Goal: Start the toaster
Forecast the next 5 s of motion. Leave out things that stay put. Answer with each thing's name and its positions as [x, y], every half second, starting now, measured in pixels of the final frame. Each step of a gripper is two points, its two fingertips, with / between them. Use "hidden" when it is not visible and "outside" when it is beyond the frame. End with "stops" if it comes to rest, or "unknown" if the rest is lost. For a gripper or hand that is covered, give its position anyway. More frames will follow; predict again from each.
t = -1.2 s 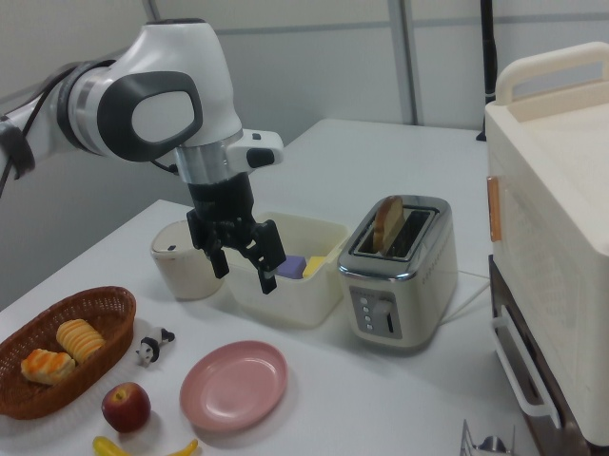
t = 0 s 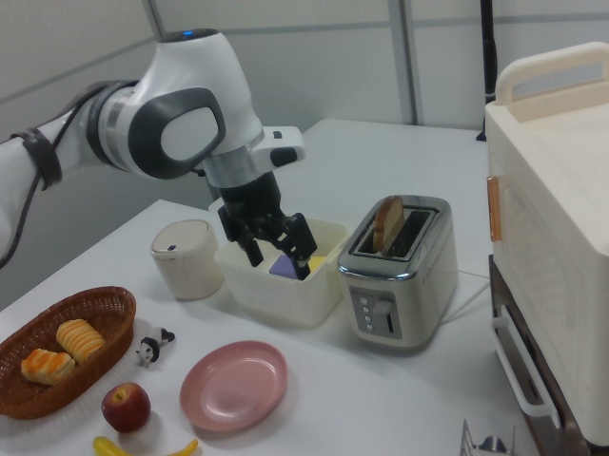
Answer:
bread slice: [388, 229] [388, 229] [388, 229] [388, 229] [390, 240] [391, 251] [390, 245] [389, 237] [388, 230] stops
gray toaster lever: [382, 309] [382, 309] [382, 309] [382, 309] [384, 321] [386, 334] [385, 326] [384, 318] [383, 310] stops
gripper: [304, 276]/[261, 265] [341, 270]/[303, 262] [335, 275]/[333, 275] [361, 292]/[360, 292] [381, 306]/[381, 306] [391, 338]/[391, 337] [392, 341]/[392, 341] [393, 341]/[392, 341] [386, 307]/[386, 306] [325, 278]/[325, 278] [277, 282]/[275, 281]

